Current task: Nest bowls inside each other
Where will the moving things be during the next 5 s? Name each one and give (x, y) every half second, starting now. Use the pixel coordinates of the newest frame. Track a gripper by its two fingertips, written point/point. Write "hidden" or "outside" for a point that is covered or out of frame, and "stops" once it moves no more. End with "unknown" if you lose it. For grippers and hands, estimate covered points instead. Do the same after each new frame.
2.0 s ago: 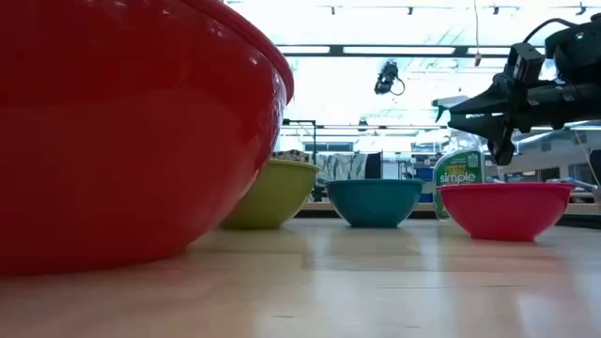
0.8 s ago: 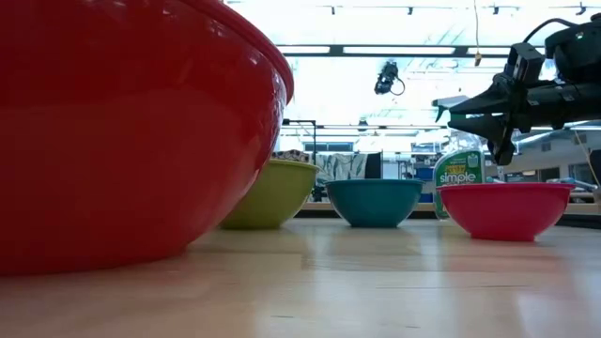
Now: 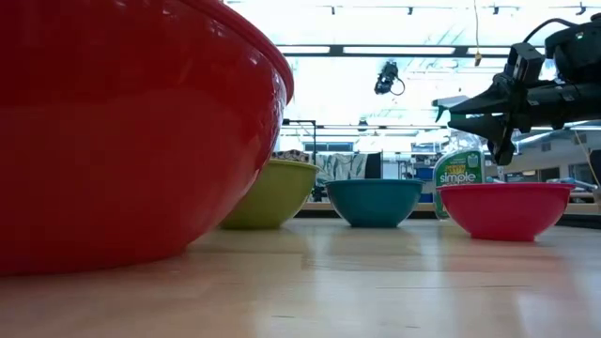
large red bowl: (108, 128) (108, 128) (108, 128) (108, 128) (108, 128) (108, 128) (108, 128) (108, 128) (98, 126) stops
yellow-green bowl: (257, 192) (257, 192) (257, 192) (257, 192) (257, 192) (257, 192) (257, 192) (257, 192) (269, 190) (278, 189) (278, 189)
robot's left gripper: (169, 102)/(170, 95) (174, 77)/(175, 68) (180, 62)/(181, 53) (193, 64)/(197, 58) (194, 42)/(197, 36) (182, 62)/(187, 57) (177, 70)/(182, 65) (178, 70)/(183, 65) (180, 69)/(185, 64) (180, 69)/(185, 63) (180, 19)/(183, 13)
robot's right gripper: (449, 113)/(448, 124) (446, 81)/(445, 93) (429, 61)/(428, 72) (357, 61)/(359, 69) (315, 58)/(318, 66) (302, 104)/(308, 111) (281, 155)/(302, 170) (278, 179)/(292, 187) (290, 189)/(290, 189) (282, 165)/(282, 165) (255, 98)/(255, 99)

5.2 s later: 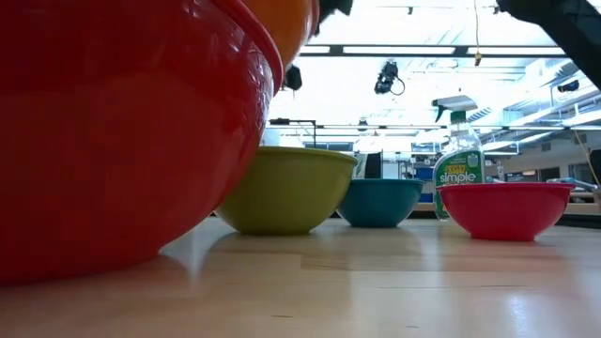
large red bowl: (95, 126) (95, 126) (95, 126) (95, 126) (97, 126) (116, 125) (120, 125) (120, 125) (128, 124) (136, 124) (136, 124)
orange bowl: (237, 28) hidden (158, 23) (146, 94) (146, 99) hidden hidden hidden hidden hidden hidden
robot's left gripper: (179, 13)/(182, 7) (180, 12)/(183, 6) (182, 9)/(185, 1) (169, 35)/(169, 26) (22, 33)/(20, 18) outside outside outside outside outside outside
robot's right gripper: (237, 66)/(237, 66) (199, 25)/(200, 26) (209, 59)/(210, 60) (217, 104)/(217, 105) (220, 108)/(221, 109) (221, 109)/(225, 113) (208, 100)/(217, 109) (207, 95)/(218, 107) (227, 106)/(237, 118) (229, 90)/(251, 114) (233, 77)/(254, 100)

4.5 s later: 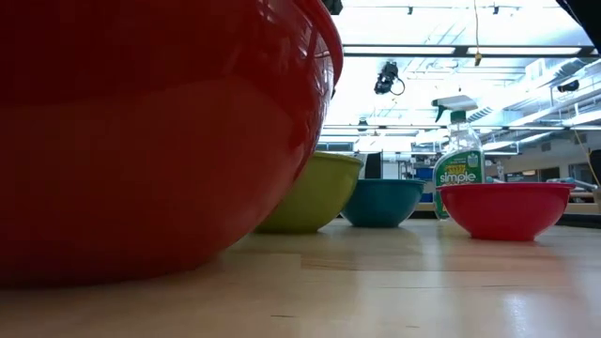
yellow-green bowl: (289, 191) (289, 191) (289, 191) (289, 191) (289, 191) (289, 191) (289, 191) (292, 190) (291, 187) (290, 177) (286, 147)
robot's left gripper: outside outside (64, 41)/(62, 27) (161, 73)/(164, 64) (212, 114)/(223, 104) (213, 158)/(231, 141) (220, 187)/(238, 174) (230, 183)/(246, 169) (231, 181)/(247, 167) (236, 163)/(250, 148) (245, 144)/(258, 129)
robot's right gripper: (229, 90)/(251, 114) (233, 77)/(254, 100) (292, 70)/(306, 84) (346, 102)/(357, 111) (391, 137)/(404, 149) (372, 133)/(389, 148) (358, 146)/(376, 163) (352, 157)/(369, 176) (344, 143)/(360, 165) (339, 136)/(353, 154) (341, 120)/(353, 139)

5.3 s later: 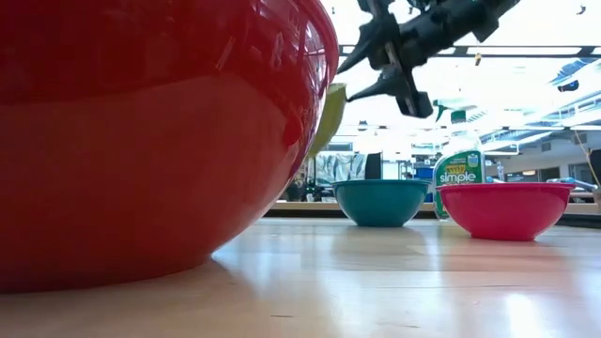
yellow-green bowl: (279, 119) (277, 62) hidden hidden hidden hidden hidden hidden hidden hidden hidden
teal bowl: (380, 202) (380, 202) (380, 202) (380, 202) (380, 202) (380, 202) (380, 202) (380, 202) (379, 202) (364, 152) hidden
robot's left gripper: (241, 122)/(253, 106) (223, 62)/(233, 38) (144, 19)/outside (54, 3)/outside (66, 68)/(57, 38) (108, 102)/(92, 81) (184, 75)/(184, 52) (202, 69)/(207, 47) (215, 79)/(223, 61) (211, 69)/(218, 49) (212, 22)/outside
robot's right gripper: (335, 78)/(345, 100) (340, 27)/(349, 56) outside/(306, 13) outside/(246, 6) outside/(267, 43) (337, 56)/(352, 83) (410, 124)/(423, 132) (428, 173)/(445, 180) (406, 200)/(423, 209) (390, 183)/(390, 183) (311, 71)/(312, 72)

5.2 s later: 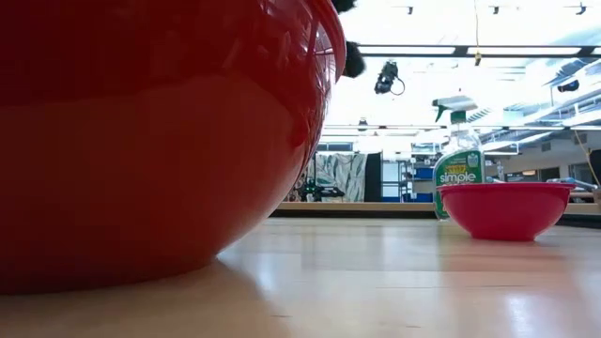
robot's left gripper: (211, 11)/outside (207, 2)/outside outside outside (202, 2)/outside (196, 58)/(171, 17) (203, 187)/(174, 179) (194, 129)/(164, 98) (231, 70)/(214, 39) (248, 53)/(239, 21) (249, 54)/(241, 22)
robot's right gripper: (259, 45)/(260, 47) (216, 112)/(218, 115) (216, 114)/(230, 130) (237, 77)/(255, 99) (360, 76)/(370, 88) (415, 80)/(425, 88) (436, 83)/(448, 94) (437, 82)/(448, 95) (501, 168)/(507, 171) (507, 194)/(511, 197) (510, 206)/(513, 208)

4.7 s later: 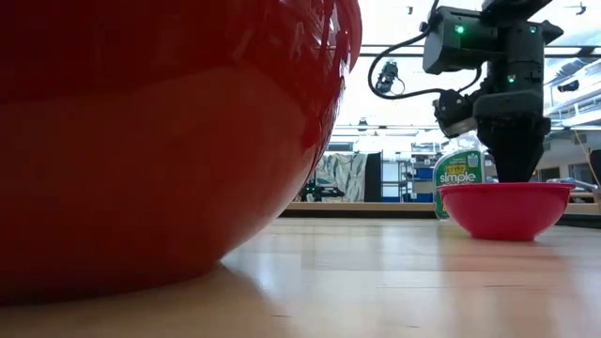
pink bowl: (505, 210) (505, 210) (507, 211) (464, 179) (427, 139) (397, 87) (368, 36) (331, 4) (300, 0) hidden hidden
robot's left gripper: (248, 53)/(240, 21) (249, 54)/(241, 22) (249, 54)/(241, 22) (247, 46)/(239, 15) (246, 29)/outside (242, 26)/outside (234, 3)/outside outside outside outside outside
robot's right gripper: (510, 201)/(513, 204) (509, 206)/(510, 208) (507, 205)/(507, 206) (471, 180)/(472, 181) (438, 152)/(439, 154) (417, 122)/(418, 124) (392, 74)/(393, 77) (367, 33)/(368, 37) (341, 16)/(343, 20) outside (188, 23)/(192, 29)

